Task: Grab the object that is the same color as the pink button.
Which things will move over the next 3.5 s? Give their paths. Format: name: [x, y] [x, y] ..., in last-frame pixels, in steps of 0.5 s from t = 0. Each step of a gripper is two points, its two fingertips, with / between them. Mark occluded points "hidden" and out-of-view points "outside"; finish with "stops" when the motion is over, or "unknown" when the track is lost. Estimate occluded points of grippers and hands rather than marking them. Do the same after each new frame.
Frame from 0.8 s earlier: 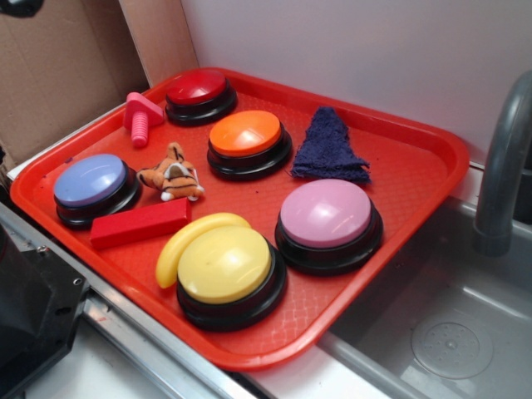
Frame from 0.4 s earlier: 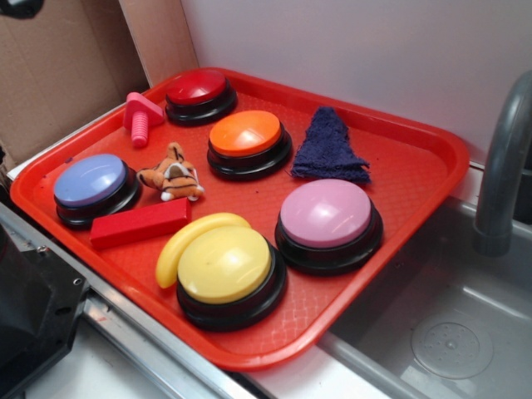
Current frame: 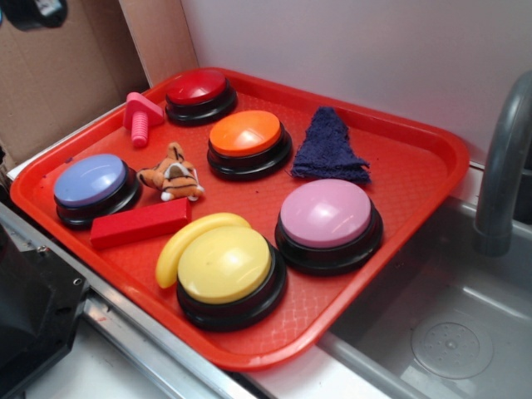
pink toy screw: [141, 117] [141, 117] [141, 117] [141, 117] [140, 117] [138, 115] [136, 105] [124, 64]
robot's right gripper: outside/[54, 28] [43, 63]/[106, 49] [73, 100]/[129, 84] [101, 136]/[152, 120] [112, 149]/[161, 135] [130, 144]/[160, 136] [127, 128]/[153, 121] [116, 76]/[142, 73]

